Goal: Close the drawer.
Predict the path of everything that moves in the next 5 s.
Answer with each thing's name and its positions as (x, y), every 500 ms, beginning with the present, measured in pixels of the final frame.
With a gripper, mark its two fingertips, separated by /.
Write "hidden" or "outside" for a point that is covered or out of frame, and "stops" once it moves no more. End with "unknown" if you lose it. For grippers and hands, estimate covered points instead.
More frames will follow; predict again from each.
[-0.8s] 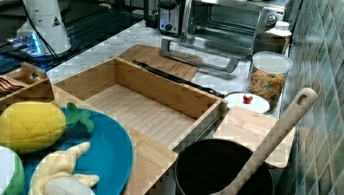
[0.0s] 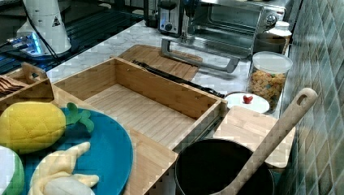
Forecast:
wooden drawer with black handle: (141, 110) (141, 110) (141, 110) (141, 110) (141, 110) (121, 126) (101, 142) (81, 157) (77, 161) stops
black robot gripper: (189, 17)/(192, 17) (183, 42)/(186, 43) (177, 67)/(180, 68) (177, 79)/(180, 80) (182, 81)/(185, 82) (167, 95)/(171, 96) (152, 108)/(156, 110) (137, 122)/(141, 123) (135, 124)/(138, 126) stops

